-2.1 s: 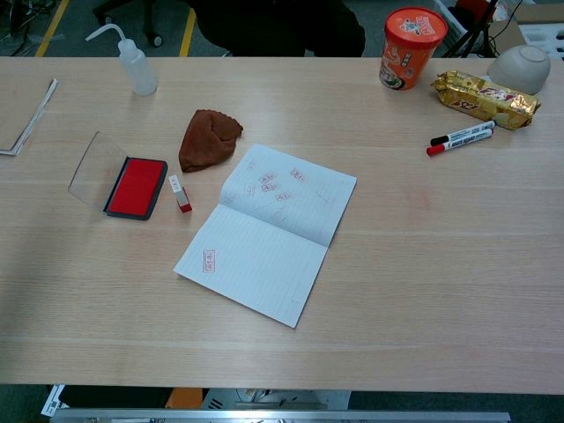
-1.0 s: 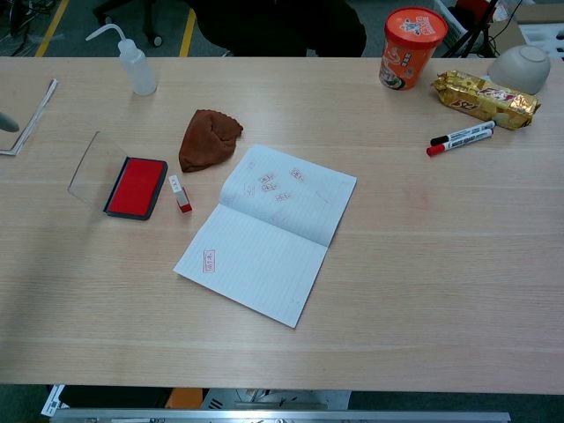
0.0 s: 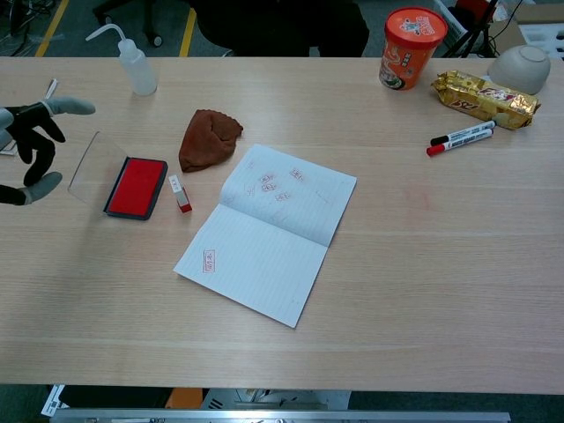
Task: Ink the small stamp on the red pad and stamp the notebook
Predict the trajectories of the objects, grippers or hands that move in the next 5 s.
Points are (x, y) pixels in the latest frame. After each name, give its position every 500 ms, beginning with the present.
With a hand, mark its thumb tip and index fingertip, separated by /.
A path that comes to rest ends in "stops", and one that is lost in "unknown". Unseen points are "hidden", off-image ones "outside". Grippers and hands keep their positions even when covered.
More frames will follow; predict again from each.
silver robot hand: (59, 176)/(93, 109) (120, 182)/(162, 134) (151, 186)/(187, 154) (164, 187)/(189, 169) (170, 191)/(192, 178) (171, 196)/(193, 185) (171, 198)/(191, 189) (170, 198)/(190, 190) (172, 196)/(186, 192) (173, 194)/(185, 192) (170, 189)/(183, 187)

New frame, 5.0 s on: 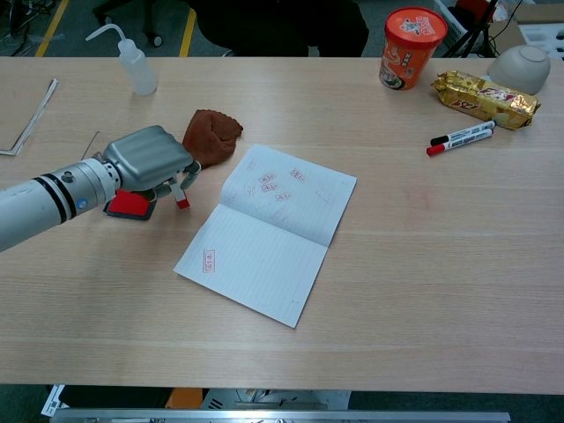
small white and red stamp: (178, 191) (152, 172) (143, 170) (142, 170) (146, 168) (170, 180) (206, 211) (221, 223) (224, 231) (225, 235) (226, 235)
silver robot hand: (170, 189)/(183, 187) (144, 170)/(158, 167) (136, 168)/(150, 165) (136, 168)/(149, 165) (138, 165)/(152, 163) (161, 176)/(175, 174) (196, 208)/(212, 205) (211, 221)/(227, 218) (215, 229)/(231, 227) (216, 235)/(232, 233) (217, 235)/(233, 234)

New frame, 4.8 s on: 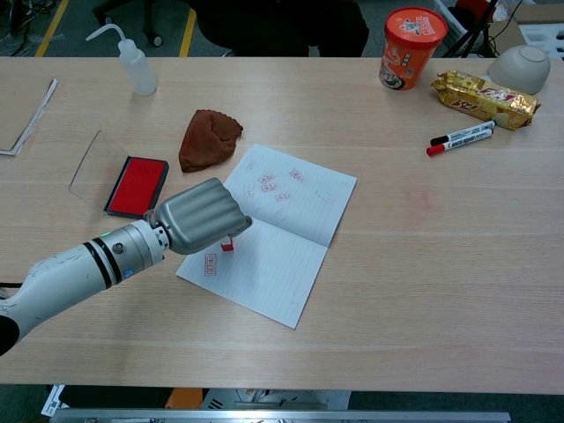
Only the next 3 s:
small white and red stamp: (226, 235) (221, 230) (196, 202) (165, 214) (145, 224) stops
silver robot hand: (217, 235)/(233, 234) (212, 230)/(228, 227) (186, 201)/(202, 197) (156, 214)/(171, 210) (136, 224)/(151, 219) (137, 229)/(153, 222) (134, 222)/(160, 208)

